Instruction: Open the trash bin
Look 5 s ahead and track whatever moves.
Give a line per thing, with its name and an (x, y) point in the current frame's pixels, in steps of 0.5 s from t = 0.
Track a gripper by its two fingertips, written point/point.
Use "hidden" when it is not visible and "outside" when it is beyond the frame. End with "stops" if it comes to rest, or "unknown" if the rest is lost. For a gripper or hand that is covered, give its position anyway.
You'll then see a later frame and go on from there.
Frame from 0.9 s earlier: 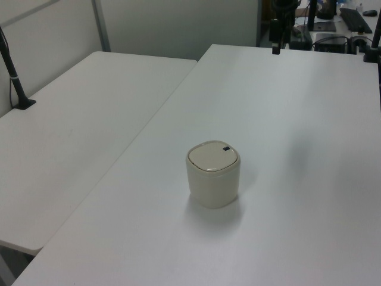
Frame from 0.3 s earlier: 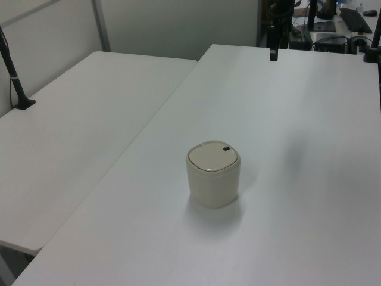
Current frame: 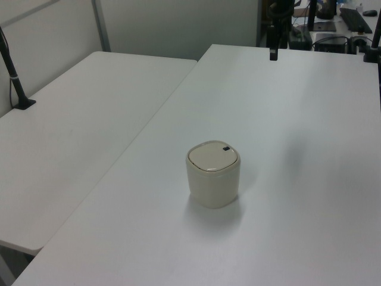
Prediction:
gripper: (283, 49)/(274, 60) (283, 49)/(274, 60) (283, 49)/(274, 60) (283, 50)/(274, 60) (282, 54)/(276, 61) (279, 60)/(277, 62) (265, 73)/(266, 75) (255, 92)/(256, 94) (237, 123)/(238, 124) (225, 149)/(225, 149) (225, 155)/(225, 155)

